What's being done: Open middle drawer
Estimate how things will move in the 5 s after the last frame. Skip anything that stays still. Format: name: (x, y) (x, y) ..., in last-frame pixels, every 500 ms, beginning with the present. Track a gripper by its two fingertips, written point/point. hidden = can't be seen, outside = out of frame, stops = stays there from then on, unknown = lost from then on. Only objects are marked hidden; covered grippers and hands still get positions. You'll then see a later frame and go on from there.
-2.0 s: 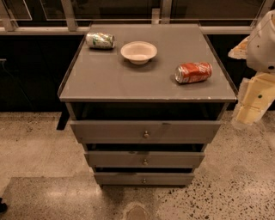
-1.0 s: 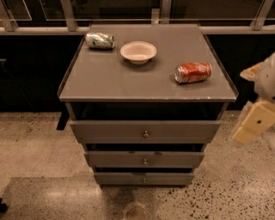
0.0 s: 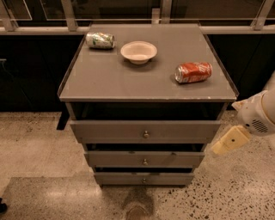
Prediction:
robot gripper: (213, 152)/(232, 105) (208, 165)/(238, 121) (197, 178)/(233, 138) (191, 179)/(224, 147) (196, 168)/(214, 152) (202, 163)/(208, 157) (203, 165)/(204, 162) (194, 172)/(196, 170) (186, 178)/(188, 176) (185, 175)/(186, 173) (183, 173)/(184, 171)

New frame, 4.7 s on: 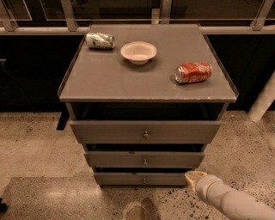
robot gripper: (185, 174)/(186, 173) (182, 172)/(183, 170) (180, 169)/(181, 167) (178, 166)/(179, 164) (177, 164)/(178, 162) (176, 160)/(178, 158) (176, 151)/(178, 149) (176, 145)/(178, 143) (176, 146)/(178, 144) (176, 149)/(177, 147) (176, 150)/(177, 147)

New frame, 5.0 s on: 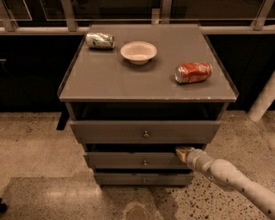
gray wooden drawer: (144, 154) (144, 155) (144, 157) (144, 159) (144, 162) (145, 164) (145, 167) (145, 169) (145, 171) stops
robot gripper: (176, 150)/(177, 147) (176, 151)/(178, 149) (177, 153)/(178, 151) (179, 155)/(180, 153) (183, 157)/(184, 155) (185, 162)/(186, 160) (187, 167)/(188, 165) (189, 171)/(190, 168) (192, 172)/(193, 170) (194, 172)/(196, 169) (197, 168)/(201, 165)

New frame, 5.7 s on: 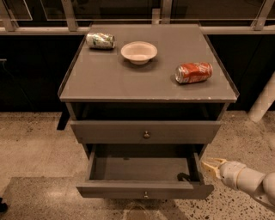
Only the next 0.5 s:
robot gripper: (201, 163)/(207, 159) (195, 168)/(212, 156)

